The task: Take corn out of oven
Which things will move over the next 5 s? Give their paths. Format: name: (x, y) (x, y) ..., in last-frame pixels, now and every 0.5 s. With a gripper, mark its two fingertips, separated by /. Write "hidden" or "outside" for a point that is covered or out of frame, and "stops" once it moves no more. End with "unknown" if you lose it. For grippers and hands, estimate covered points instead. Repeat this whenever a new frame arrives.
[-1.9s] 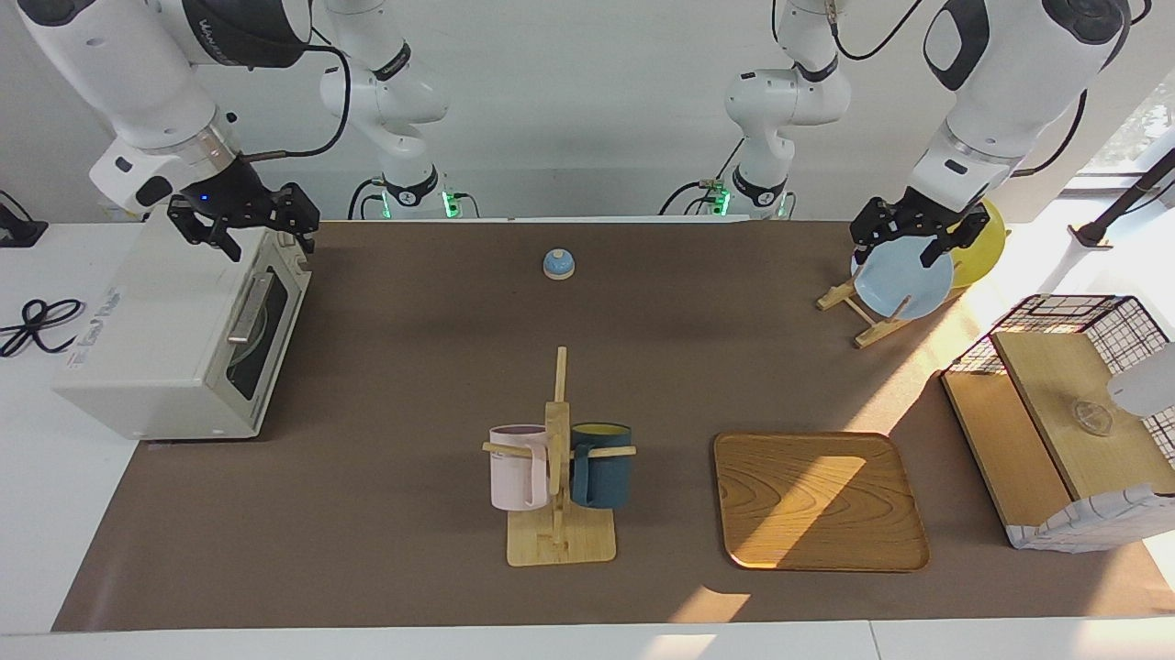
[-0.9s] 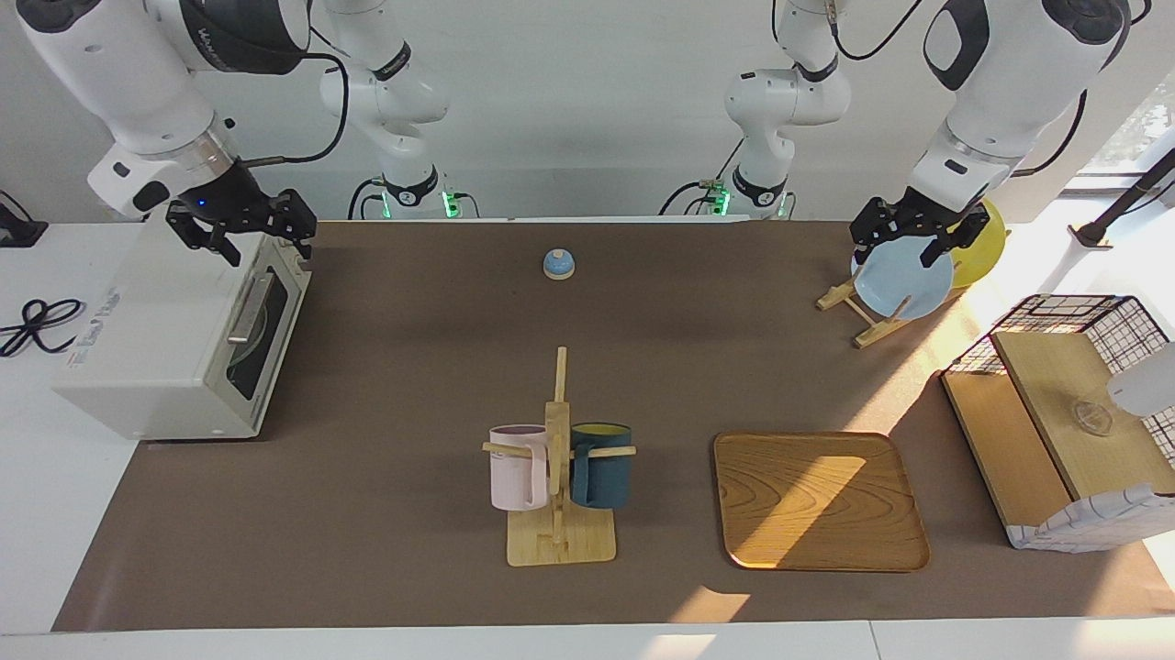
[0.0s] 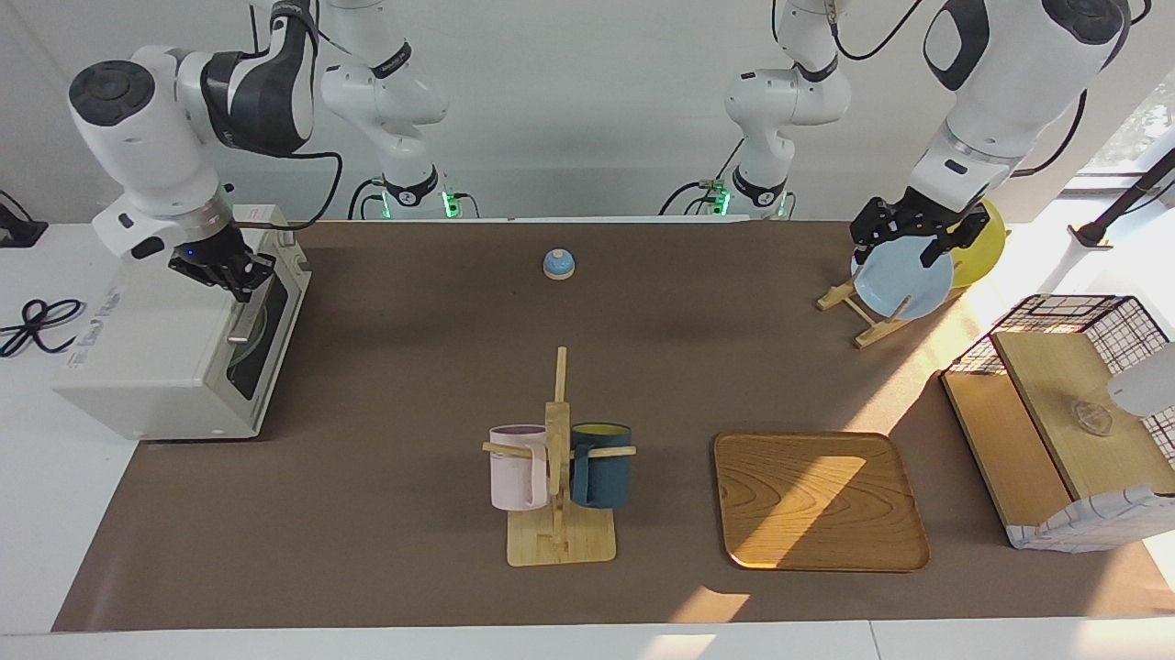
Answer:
oven door with glass window: (259, 330) (259, 330) (259, 330) (273, 333) (308, 346) (319, 359) stops
yellow corn cob: hidden hidden hidden (240, 325) (248, 325) (264, 328) (266, 328) (270, 328) (271, 329) stops
robot's right gripper: (244, 297)/(244, 297) (238, 306)/(239, 306) (248, 308)/(248, 308) (300, 319)/(301, 319) (355, 355)/(355, 355) (370, 371)/(371, 371) (372, 376)/(377, 377) (372, 363)/(396, 367) (305, 330)/(331, 336) (306, 340)/(329, 342) (342, 337)/(344, 337)

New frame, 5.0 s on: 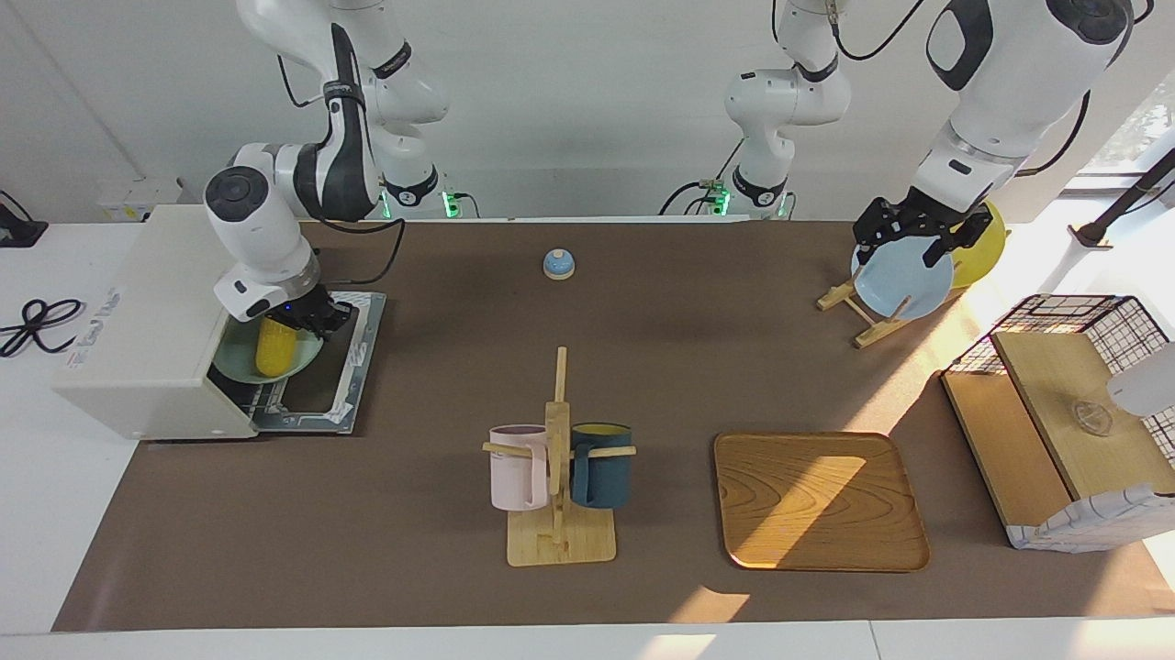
oven door with glass window: (321, 361) (321, 361) (321, 361) (321, 361) (321, 361) (321, 361) (321, 361) (318, 356) (288, 339) (266, 332) (259, 330)
light green plate: (268, 339) (392, 341) (495, 346) (524, 361) stops
yellow corn cob: (279, 332) (369, 335) (475, 342) (509, 355) (523, 362) stops
robot's left gripper: (866, 261)/(928, 262) (866, 261)/(928, 262) (866, 261)/(928, 262) (864, 262)/(926, 263) (844, 264)/(907, 268) (712, 276)/(771, 287) (577, 297)/(629, 312) (526, 328)/(575, 345) (502, 351)/(547, 370) (492, 349)/(535, 367) (506, 365)/(533, 375)
robot's right gripper: (348, 336)/(351, 336) (442, 328)/(444, 328) (555, 345)/(557, 345) (572, 359)/(576, 359) (521, 359)/(540, 360) (410, 371)/(411, 371) (371, 371)/(372, 371) (363, 361)/(363, 361) (250, 313)/(250, 313) (255, 305)/(255, 305) (264, 285)/(293, 285)

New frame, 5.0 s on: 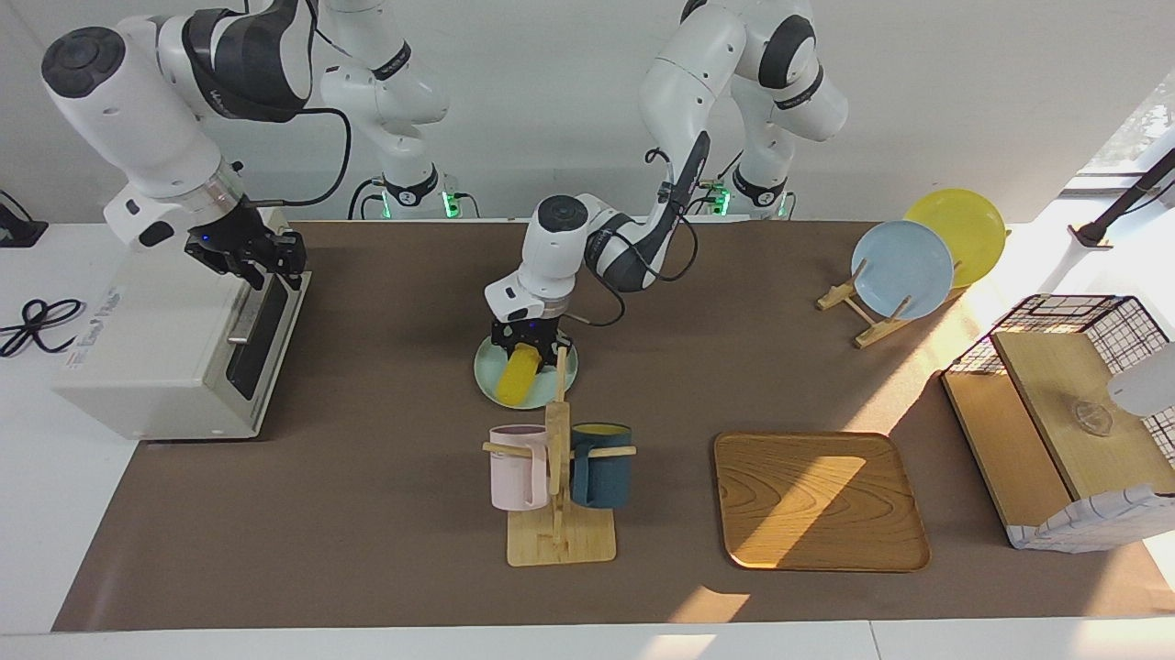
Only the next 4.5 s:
yellow corn cob: (523, 361) (545, 361) (663, 378) (766, 428) (821, 475) (825, 495) stops
robot's left gripper: (508, 366)/(534, 375) (532, 364)/(559, 372) (637, 368)/(668, 372) (773, 427)/(803, 424) (809, 498)/(837, 492) (806, 501)/(833, 496) (804, 491)/(853, 484) (853, 406)/(908, 399) (860, 287)/(919, 282) (839, 264)/(897, 260)

